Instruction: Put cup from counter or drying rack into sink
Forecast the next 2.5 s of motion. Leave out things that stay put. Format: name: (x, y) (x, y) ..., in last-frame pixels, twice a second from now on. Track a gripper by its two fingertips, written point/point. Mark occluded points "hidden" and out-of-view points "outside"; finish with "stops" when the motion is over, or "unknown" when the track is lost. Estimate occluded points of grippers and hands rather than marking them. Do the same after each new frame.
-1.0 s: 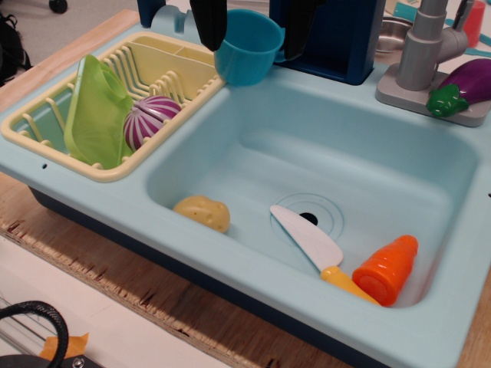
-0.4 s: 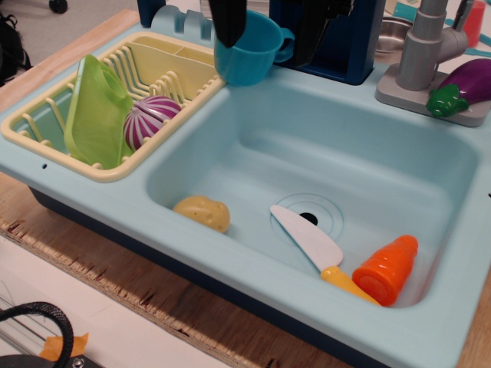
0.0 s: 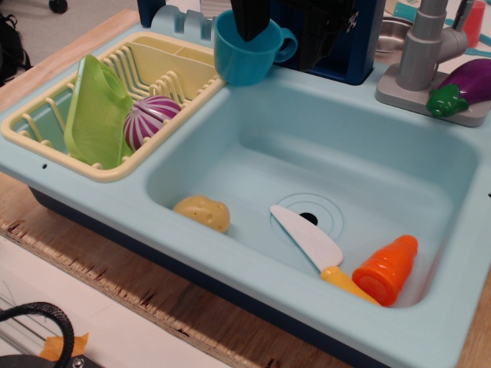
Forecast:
blue cup: (249, 48) (249, 48) (249, 48) (247, 47) (240, 47) (266, 147)
black robot gripper: (248, 40)/(306, 68) (245, 49)/(298, 76) (243, 61)/(285, 90) (252, 66)/(272, 87) (259, 64)/(275, 81) (276, 128)/(300, 134)

